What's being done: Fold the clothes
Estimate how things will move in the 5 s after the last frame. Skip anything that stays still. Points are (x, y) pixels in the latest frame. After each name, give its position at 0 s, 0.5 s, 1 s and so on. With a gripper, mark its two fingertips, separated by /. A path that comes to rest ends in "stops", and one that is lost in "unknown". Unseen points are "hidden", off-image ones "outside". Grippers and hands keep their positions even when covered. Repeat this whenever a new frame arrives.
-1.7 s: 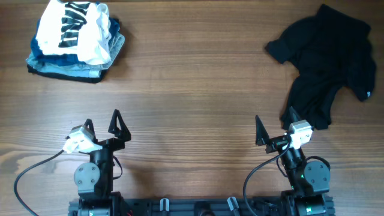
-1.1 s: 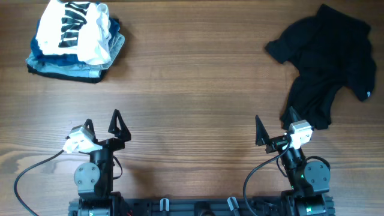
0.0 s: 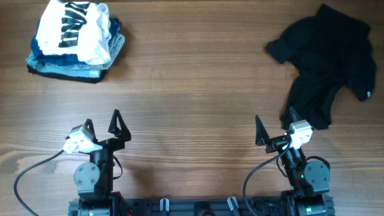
black t-shirt: (326, 63) (326, 63) (326, 63) (326, 63) (326, 63) (326, 63) (326, 63) (325, 63) (298, 70) (259, 82) (235, 92)
robot's left gripper: (91, 119)/(116, 110) (91, 119)/(116, 110) (90, 119)/(116, 110) (94, 112)/(123, 108) (90, 85)/(120, 76) (103, 90)/(130, 80) (105, 90)/(131, 80) (105, 89)/(131, 80) (95, 87)/(121, 76) (83, 90)/(109, 76) (85, 90)/(110, 76)
robot's right gripper: (258, 116)/(289, 108) (258, 116)/(290, 108) (261, 113)/(294, 103) (265, 103)/(302, 93) (260, 44)/(295, 34) (261, 32)/(285, 30) (274, 57)/(291, 64) (281, 54)/(281, 54) (237, 41)/(237, 41) (172, 95)/(173, 95) (171, 98)/(191, 81)

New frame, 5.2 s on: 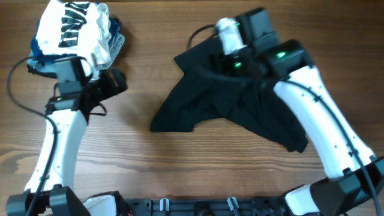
black t-shirt: (235, 92) (235, 92) (235, 92) (234, 92) (223, 93) (216, 94) (217, 90) (223, 78) (225, 71) stops
robot's left gripper: (102, 87)/(127, 77) (141, 110)/(164, 110) (146, 122)/(165, 122) (167, 122)/(167, 122) (135, 111)/(135, 111) (132, 110)/(132, 110) (132, 110)/(132, 110) (134, 109)/(134, 109) (134, 109)/(135, 109) (134, 110)/(134, 110) (131, 110)/(131, 110)
robot's right gripper: (206, 67)/(232, 59) (239, 63)/(267, 65) (251, 76)/(278, 81) (252, 90)/(276, 94) (271, 92)/(293, 98) (269, 104)/(284, 110) (280, 81)/(280, 81) (314, 45)/(314, 45) (329, 30)/(330, 30) (340, 42)/(340, 42) (301, 40)/(319, 49)

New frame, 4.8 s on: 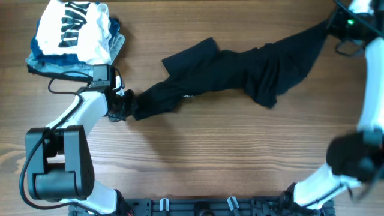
black t-shirt: (234, 71) (218, 76) (211, 78) (211, 78) (211, 78) (211, 78) (211, 78) (214, 77) (219, 75) (224, 71) (214, 88)
robot's left gripper: (135, 110)/(135, 110) (131, 110)/(131, 109) (130, 109)/(130, 109) (130, 109)/(130, 109) (130, 109)/(130, 109) (130, 108)/(130, 108) (130, 108)/(130, 108) (130, 108)/(130, 108) (130, 106)/(130, 106) (117, 68)/(117, 68) (85, 67)/(85, 67)
robot's right gripper: (326, 22)/(327, 22) (286, 57)/(304, 66) (266, 78)/(277, 83) (274, 68)/(283, 72) (269, 66)/(277, 69) (265, 72)/(270, 74) (267, 72)/(273, 74) (269, 77)/(269, 77) (307, 52)/(307, 52) (336, 43)/(336, 44) (353, 46)/(353, 46)

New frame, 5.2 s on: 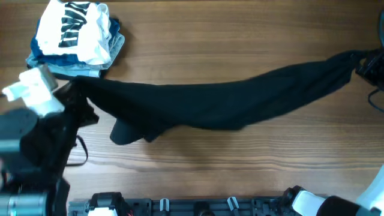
black t-shirt: (206, 100) (214, 88) (216, 86) (215, 85) (216, 86) (217, 86) (218, 86) (201, 95) (208, 85) (220, 61) (227, 67)
robot's left gripper: (80, 78)/(80, 78) (127, 60)/(127, 60) (143, 62)/(143, 62) (127, 61)/(127, 61) (126, 63)/(126, 63) (126, 65)/(126, 65) (125, 65)/(125, 65) (105, 66)/(106, 66) (91, 52)/(91, 52) (72, 20)/(72, 20) outside
robot's right gripper: (353, 55)/(354, 55) (311, 30)/(318, 34) (273, 55)/(294, 68) (243, 110)/(261, 117) (240, 117)/(249, 118) (240, 123)/(250, 124) (260, 120)/(260, 120) (283, 112)/(283, 112) (323, 56)/(323, 56) (383, 26)/(383, 26) (372, 12)/(372, 12)

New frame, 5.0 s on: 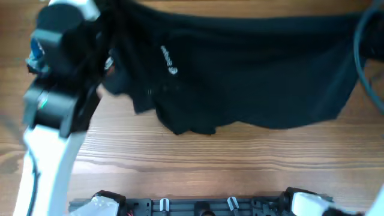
black t-shirt: (227, 67) (207, 5) (222, 35) (211, 55) (208, 78) (209, 89) (209, 93) (209, 93) (210, 93) (213, 90) (215, 88)
robot's left gripper: outside outside (145, 13)/(145, 13) (151, 74)/(151, 74) (147, 98)/(147, 98) (140, 131)/(145, 130) (140, 108)/(162, 106) (144, 94)/(167, 91) (143, 94)/(167, 91) (145, 90)/(168, 87) (144, 89)/(167, 86)
robot's right gripper: (372, 12)/(372, 12) outside (300, 6)/(301, 6) (294, 54)/(294, 54) (289, 104)/(289, 104) (271, 134)/(275, 136) (280, 89)/(298, 97) (284, 74)/(296, 81) (284, 80)/(284, 80) (291, 58)/(291, 58) (303, 45)/(310, 49)

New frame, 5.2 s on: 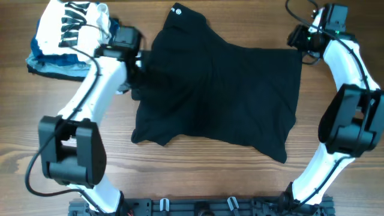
robot's left gripper: (131, 88)/(155, 83) (123, 106)/(137, 99) (133, 97)/(137, 95) (102, 97)/(102, 97) (106, 116)/(124, 107) (139, 141)/(157, 136) (149, 145)/(168, 147) (147, 136)/(163, 137) (154, 135)/(154, 135) (157, 122)/(157, 122) (159, 117)/(159, 117)
robot's right gripper: (288, 37)/(303, 45) (269, 34)/(285, 39) (268, 39)/(284, 44) (262, 53)/(286, 63) (273, 65)/(300, 80) (286, 81)/(315, 100) (285, 79)/(314, 98) (285, 78)/(314, 97) (284, 92)/(311, 110) (251, 145)/(277, 158) (248, 152)/(272, 170)

